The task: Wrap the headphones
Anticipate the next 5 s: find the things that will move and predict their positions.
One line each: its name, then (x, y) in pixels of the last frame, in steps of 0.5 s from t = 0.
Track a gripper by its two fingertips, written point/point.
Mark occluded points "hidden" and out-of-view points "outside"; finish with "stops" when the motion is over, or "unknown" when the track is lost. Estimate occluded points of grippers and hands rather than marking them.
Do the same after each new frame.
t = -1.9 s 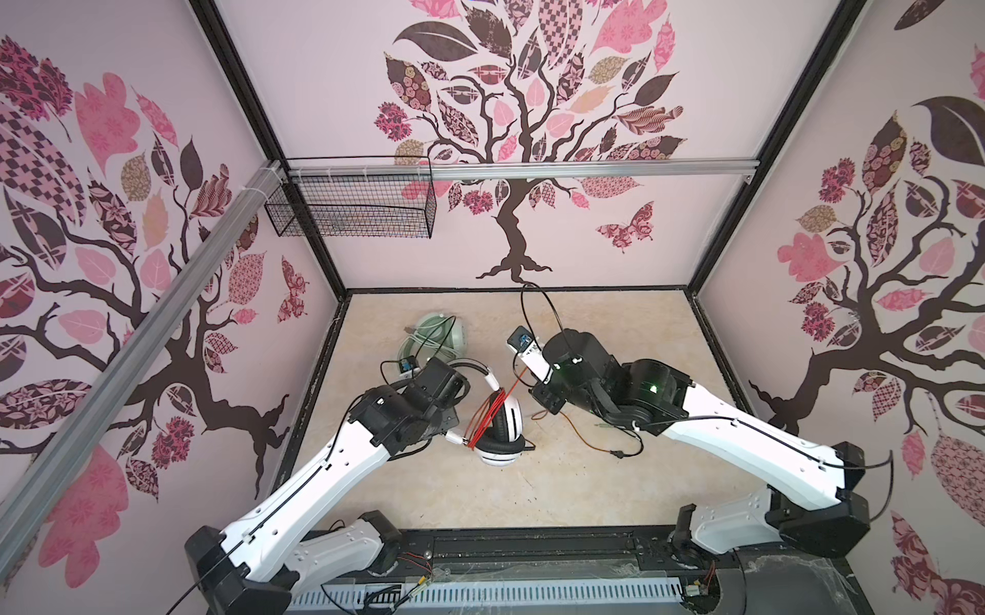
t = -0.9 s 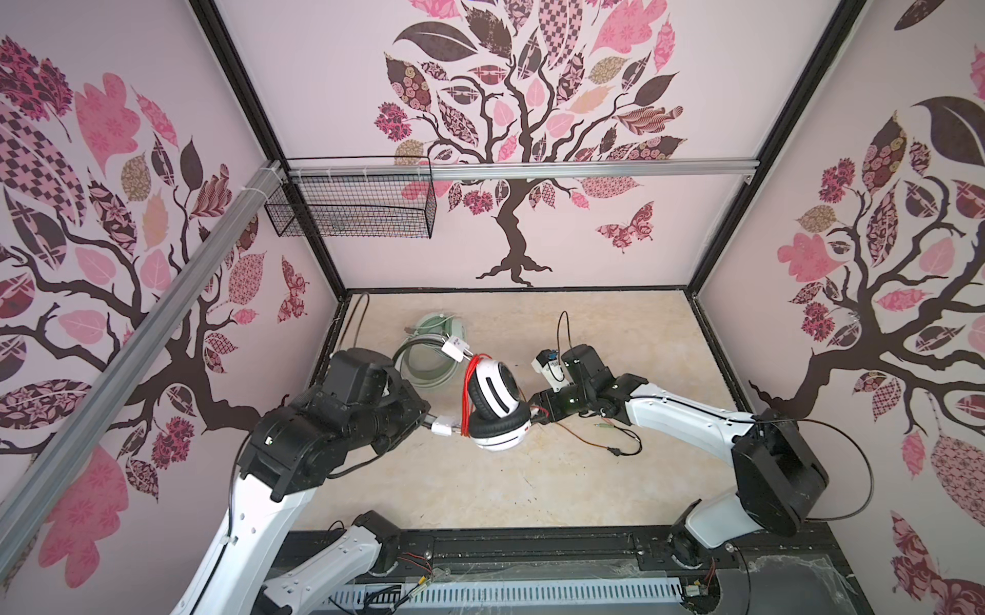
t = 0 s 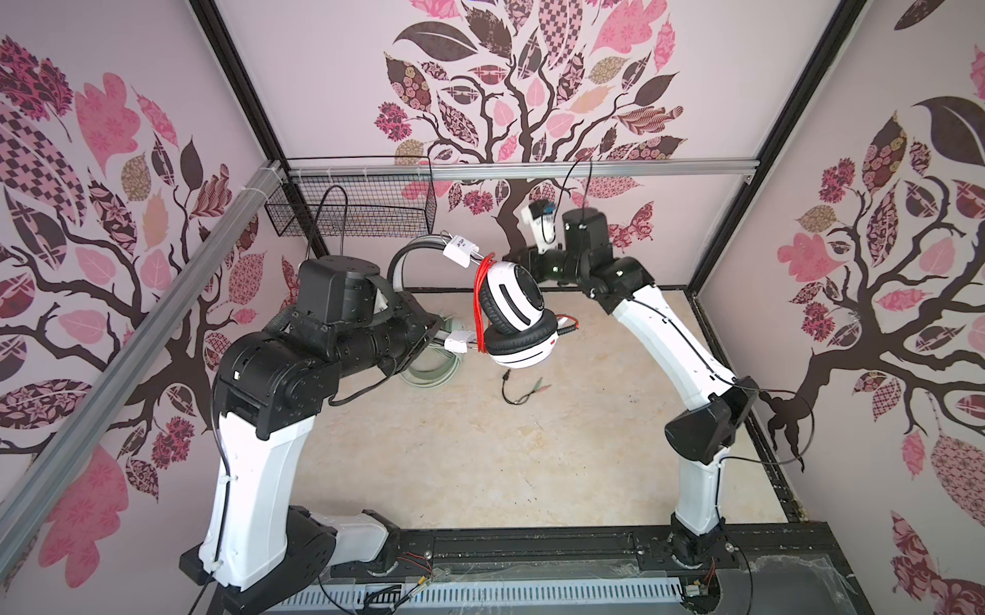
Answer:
white and black headphones with red cable: (488, 306) (496, 301) (509, 315) (493, 335) (476, 355) (472, 374) (489, 399) stops
robot's left gripper: (439, 322)/(440, 321) (445, 320)/(446, 318) (461, 335)/(462, 334) (468, 367)/(470, 366) (445, 383)/(446, 381) (430, 398)/(431, 397) (450, 425)/(451, 424) stops
robot's right gripper: (504, 259)/(512, 257) (513, 272)/(529, 270) (577, 315)/(596, 308) (578, 359)/(599, 351) (555, 379)/(574, 376) (533, 384)/(550, 382) (557, 370)/(574, 358) (513, 393)/(532, 373) (501, 416)/(521, 392) (497, 407)/(514, 389) (515, 396)/(526, 384)

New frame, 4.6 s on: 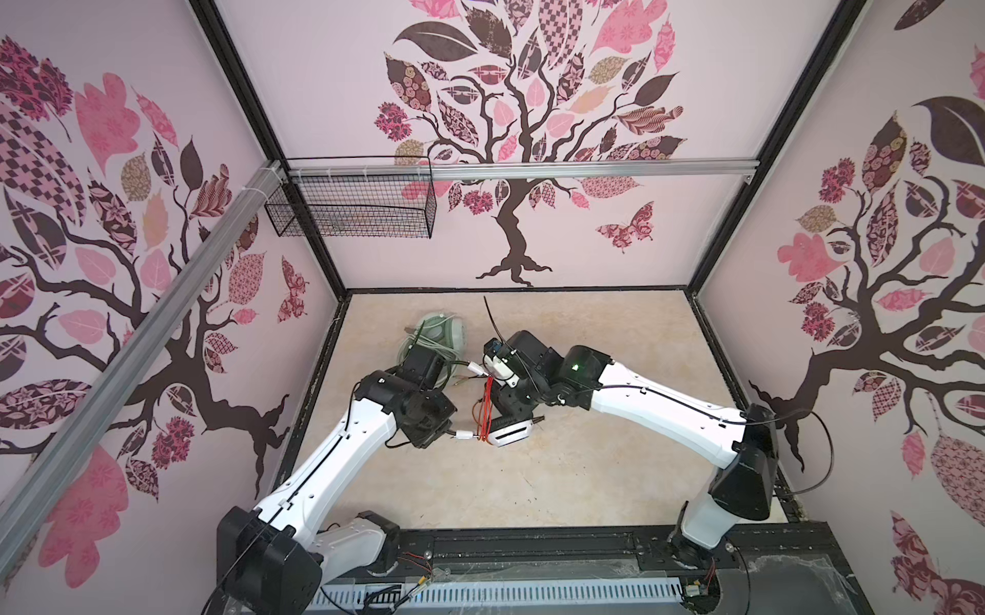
white and black headphones with red cable: (489, 406) (492, 405) (494, 405) (496, 406) (497, 405) (499, 394) (500, 369) (500, 343) (499, 341) (495, 328) (485, 315)
robot's left gripper: (447, 428)/(448, 427) (446, 420)/(448, 419) (450, 416)/(452, 415) (449, 419)/(463, 411) (454, 415)/(458, 414) (450, 417)/(452, 416) (452, 379)/(454, 378) (455, 363)/(457, 362) (453, 362)/(455, 361) (452, 356)/(453, 355) (440, 340)/(442, 338)
robot's right gripper: (502, 401)/(514, 389) (518, 394)/(529, 381) (523, 393)/(534, 379) (525, 399)/(536, 385) (525, 397)/(537, 385) (535, 380)/(556, 359) (548, 395)/(567, 393) (514, 410)/(527, 407) (512, 403)/(525, 401) (515, 421)/(516, 421) (516, 455)/(517, 454)

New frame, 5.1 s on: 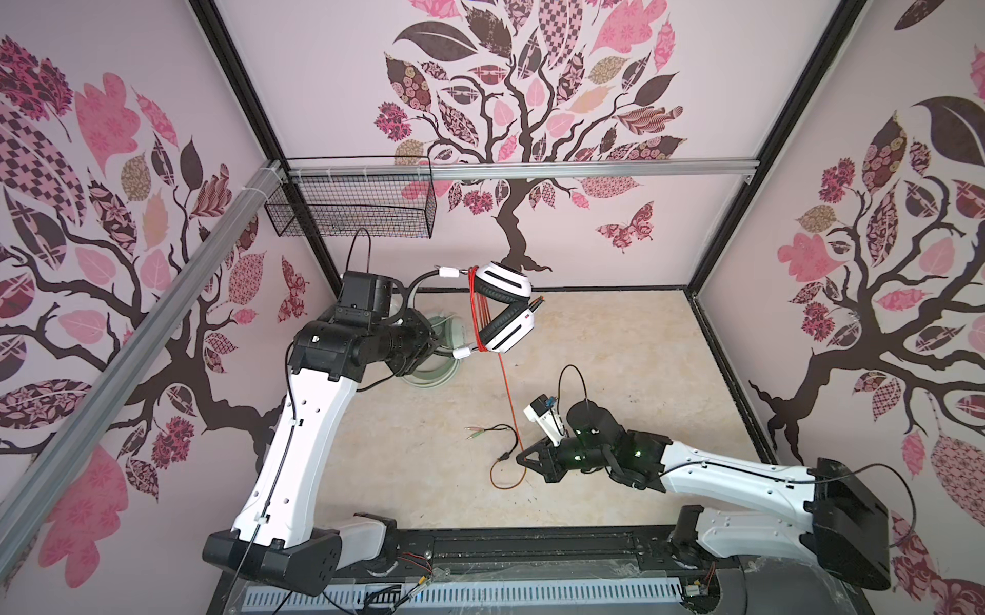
white and black headphones with red cable: (483, 312) (473, 327) (463, 342) (460, 354) (468, 362) (476, 372) (486, 389) (487, 385) (488, 381) (489, 389) (492, 406)
robot's left gripper: (439, 342)/(440, 340) (422, 353)/(424, 351) (414, 362)/(416, 360) (397, 384)/(399, 382) (397, 381)/(399, 380) (418, 380)/(420, 379) (431, 391)/(433, 390) (427, 398)/(429, 397) (432, 397)/(434, 396) (434, 404)/(436, 403) (436, 431)/(438, 430)
robot's right gripper: (517, 461)/(518, 460) (518, 478)/(519, 477) (518, 475)/(519, 474) (505, 492)/(506, 490) (509, 419)/(510, 417) (516, 320)/(530, 304) (531, 345)/(557, 325) (568, 411)/(589, 394) (544, 395)/(567, 369) (511, 393)/(537, 358) (526, 413)/(553, 382)

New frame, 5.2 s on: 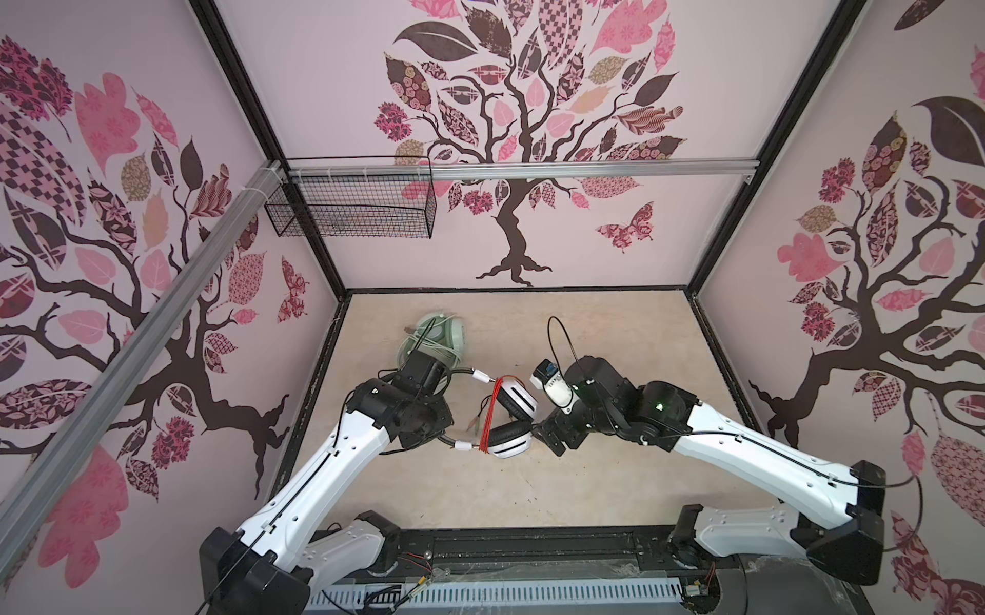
white and black headphones with red cable: (493, 414) (494, 414) (494, 414) (494, 413) (492, 413) (491, 412) (499, 379) (504, 350) stops
robot's left gripper: (439, 428)/(441, 427) (443, 427)/(445, 426) (443, 428)/(444, 427) (436, 423)/(438, 423) (431, 423)/(433, 422) (430, 422)/(432, 421) (441, 392)/(443, 391) (446, 370)/(448, 369) stops
robot's right gripper: (533, 434)/(558, 403) (511, 406)/(537, 379) (512, 409)/(528, 391) (518, 407)/(531, 393) (509, 410)/(528, 391) (563, 367)/(592, 351) (572, 417)/(593, 416) (547, 429)/(560, 421) (526, 415)/(540, 401) (515, 427)/(529, 406) (508, 420)/(517, 410)

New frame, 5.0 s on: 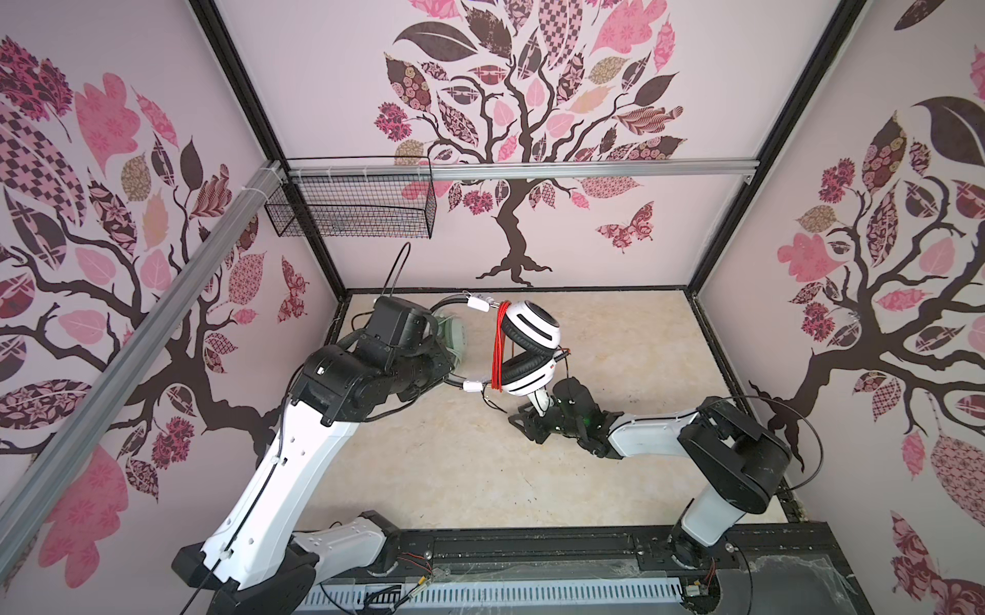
white and black headphones with red cable: (505, 346) (505, 346) (502, 344) (498, 344) (491, 350) (485, 355) (482, 364) (481, 376) (483, 395) (488, 410) (493, 415)
robot's left gripper: (446, 364)/(448, 363) (444, 365)/(446, 364) (443, 365)/(445, 364) (438, 363)/(440, 362) (436, 364)/(438, 363) (423, 372)/(425, 370) (415, 374)/(417, 373) (417, 383)/(419, 382) (420, 395)/(422, 395) (430, 407)/(432, 407) (433, 408)/(435, 408)
robot's right gripper: (509, 420)/(518, 410) (505, 424)/(515, 411) (512, 426)/(513, 424) (512, 464)/(513, 462) (493, 501)/(494, 498) (484, 516)/(486, 512) (487, 513)/(489, 509) (502, 470)/(503, 465) (516, 428)/(518, 423) (524, 389)/(526, 385) (542, 358)/(545, 355)

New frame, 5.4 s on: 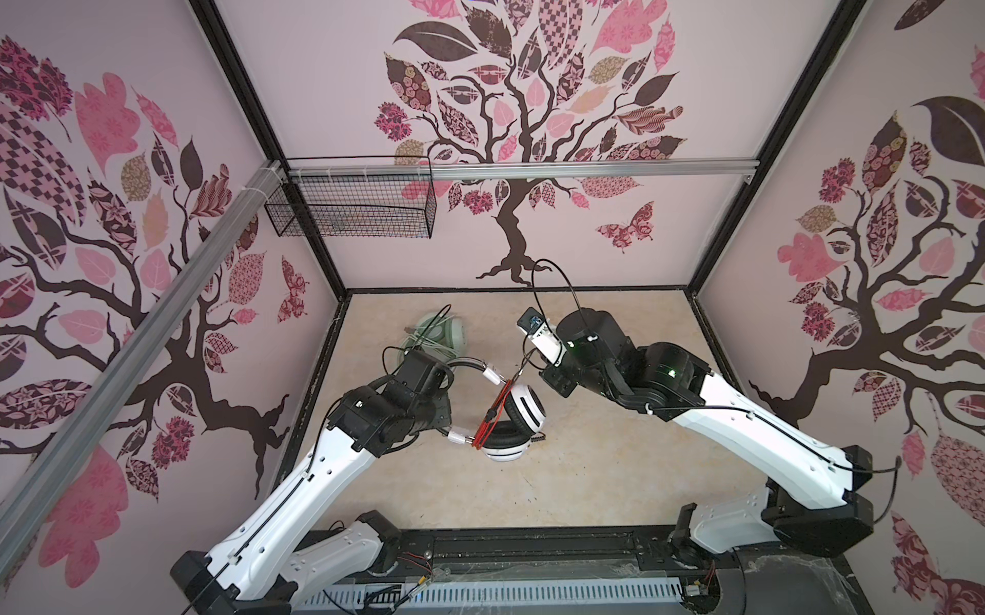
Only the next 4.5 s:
white and black headphones with red cable: (496, 415) (497, 430) (501, 433) (504, 434) (515, 419) (506, 409) (503, 405) (519, 394) (529, 386) (530, 371)
robot's left gripper: (435, 407)/(438, 407) (439, 421)/(441, 421) (445, 421)/(447, 421) (450, 422)/(452, 422) (463, 415)/(465, 414) (448, 415)/(450, 415) (445, 424)/(447, 422) (467, 416)/(468, 415) (484, 406)/(486, 405) (479, 389)/(481, 388)
robot's right gripper: (541, 349)/(544, 346) (526, 387)/(528, 384) (519, 400)/(520, 397) (517, 416)/(519, 409) (528, 427)/(541, 404) (565, 429)/(591, 417) (593, 430)/(624, 434) (605, 429)/(632, 437) (600, 430)/(625, 432) (584, 442)/(608, 438)

